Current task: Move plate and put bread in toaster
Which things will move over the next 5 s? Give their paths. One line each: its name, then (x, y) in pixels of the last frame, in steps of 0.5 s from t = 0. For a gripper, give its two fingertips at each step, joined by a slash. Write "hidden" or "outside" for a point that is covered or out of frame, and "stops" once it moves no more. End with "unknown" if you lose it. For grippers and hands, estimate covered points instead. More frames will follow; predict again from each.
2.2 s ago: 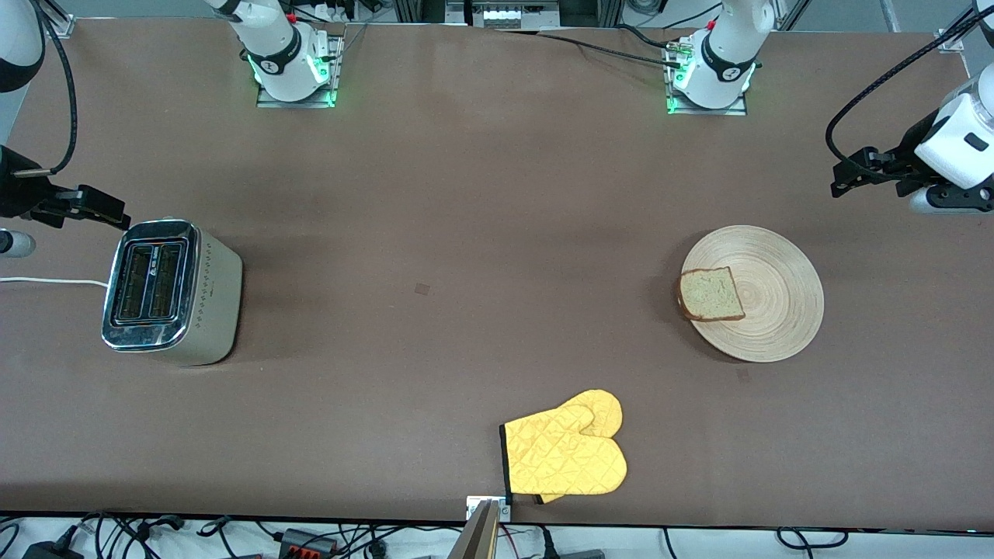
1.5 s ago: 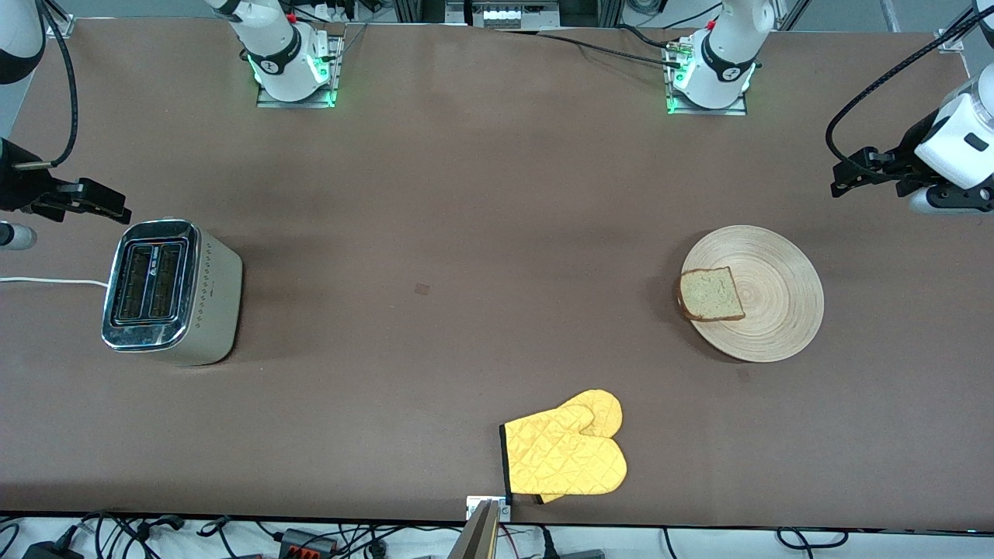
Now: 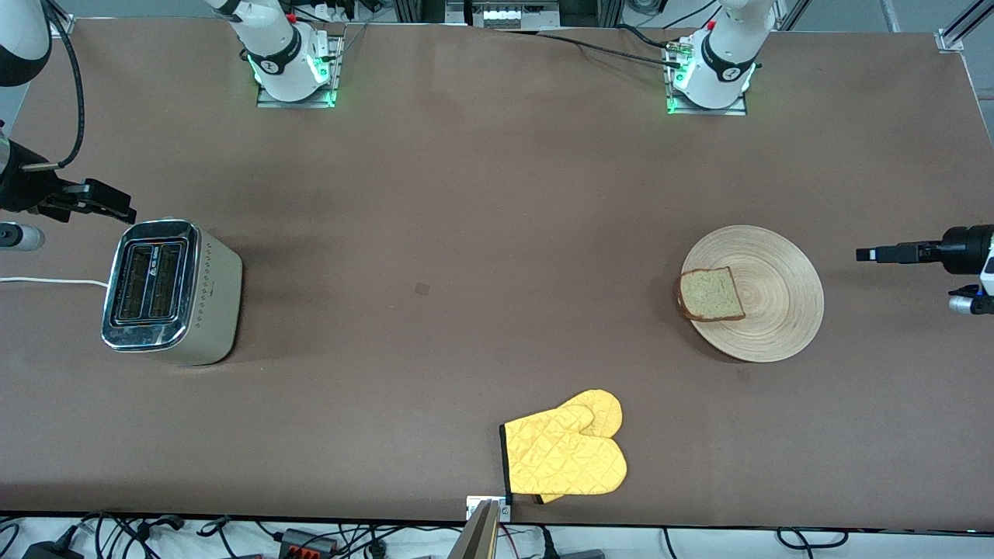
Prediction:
round wooden plate: (752, 293) (752, 293) (752, 293) (752, 293) (752, 293) (725, 293) (693, 293) (661, 293) (600, 282) (523, 268) (491, 266)
slice of bread: (710, 293) (710, 293) (710, 293) (710, 293) (710, 293) (683, 294) (650, 294) (618, 295) (556, 282) (478, 266) (447, 264)
robot's left gripper: (857, 254)/(887, 252) (833, 265)/(851, 269) (820, 269)/(837, 276) (801, 274)/(815, 281) (795, 276)/(803, 281) (794, 275)/(796, 276) (780, 276)/(780, 277) (722, 278)/(722, 279) (654, 269)/(655, 270) (580, 257)/(580, 257) (533, 257)/(534, 257)
robot's right gripper: (71, 216)/(132, 218) (72, 216)/(132, 218) (72, 216)/(132, 218) (72, 216)/(132, 218) (73, 216)/(133, 218) (71, 220)/(131, 221) (77, 229)/(137, 230) (73, 222)/(134, 224) (105, 229)/(160, 229) (173, 243)/(226, 237) (219, 251)/(270, 243)

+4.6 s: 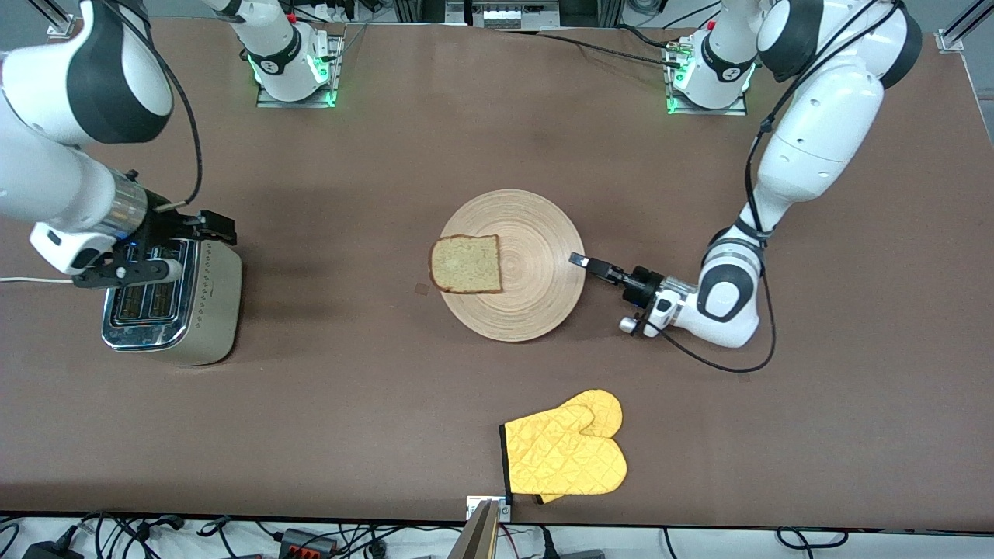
round wooden plate: (511, 266) (487, 266) (464, 266) (447, 266) stops
slice of bread: (466, 264) (444, 265) (421, 265) (408, 264) (408, 262) (408, 262) (408, 262) (408, 262) (408, 262) (408, 264) (402, 268)
robot's left gripper: (571, 256)/(571, 257) (528, 258)/(529, 259) (509, 254)/(511, 255) (505, 253)/(507, 255) (515, 260)/(521, 264) (583, 267)/(588, 271) (649, 265)/(657, 271) (708, 250)/(733, 266) (770, 237)/(819, 262) (780, 232)/(831, 259) (812, 245)/(871, 267)
robot's right gripper: (181, 245)/(233, 239) (227, 254)/(277, 245) (268, 265)/(311, 258) (298, 265)/(339, 264) (325, 266)/(365, 267) (345, 267)/(378, 267) (359, 262)/(385, 262) (363, 262)/(384, 261) (365, 261)/(383, 261) (373, 261)/(376, 261) (374, 265)/(376, 265)

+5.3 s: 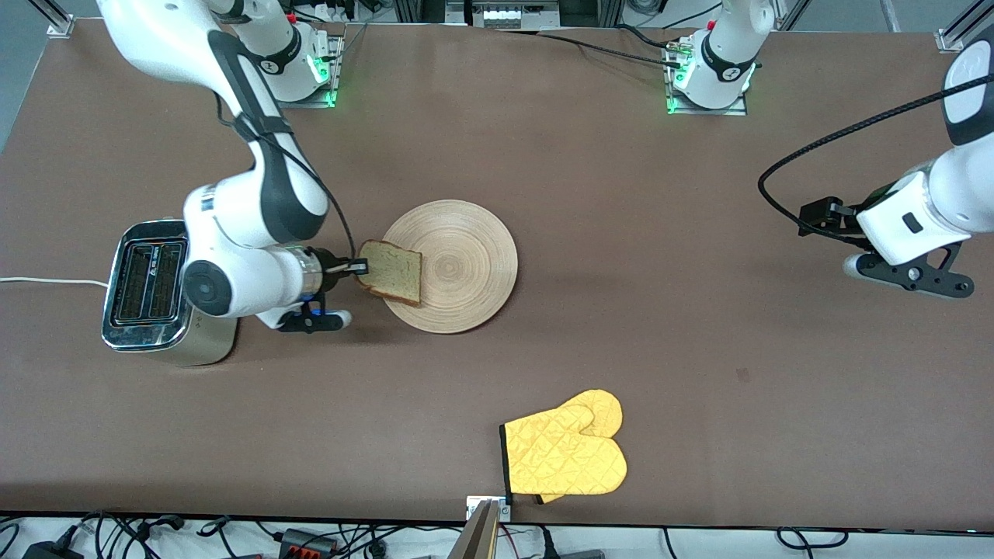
slice of bread: (390, 272) (312, 257) (211, 247) (153, 252) (136, 257) (139, 262) (142, 268) stops
robot's left gripper: (803, 230)/(863, 244) (790, 221)/(849, 232) (792, 216)/(851, 222) stops
robot's right gripper: (356, 263)/(358, 262) (272, 245)/(274, 245) (171, 229)/(174, 230) (87, 230)/(90, 230) (86, 241)/(89, 241) (90, 246)/(94, 246) (94, 254)/(97, 254) (96, 253)/(99, 253) (96, 248)/(99, 248) stops

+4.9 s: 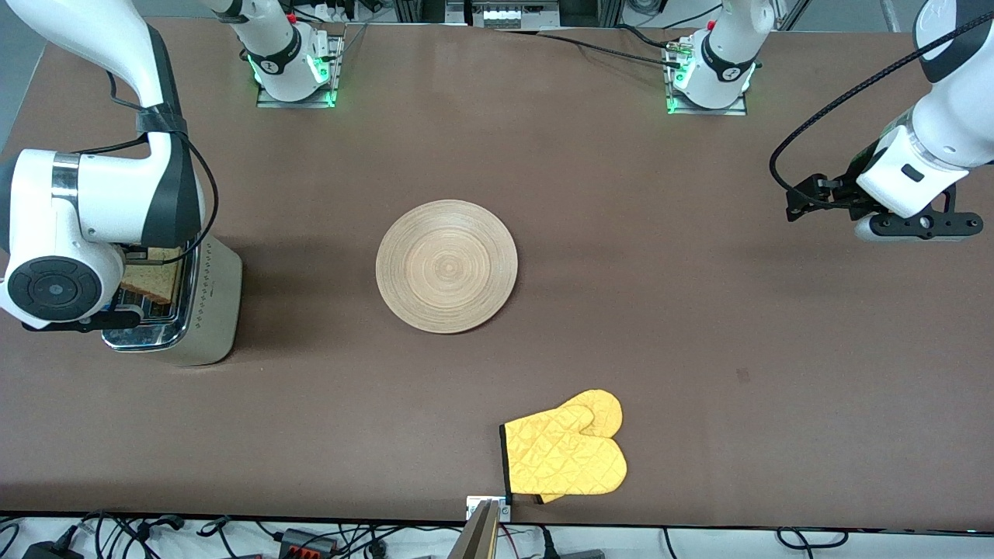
robot's right gripper: (99, 244)/(102, 244) (101, 246)/(105, 246) (110, 255)/(118, 255) (83, 260)/(142, 262) (98, 267)/(164, 270) (84, 270)/(146, 275) (82, 275)/(141, 280) (52, 269)/(111, 275) (66, 237)/(124, 240) (68, 208)/(126, 210) (70, 200)/(129, 202)

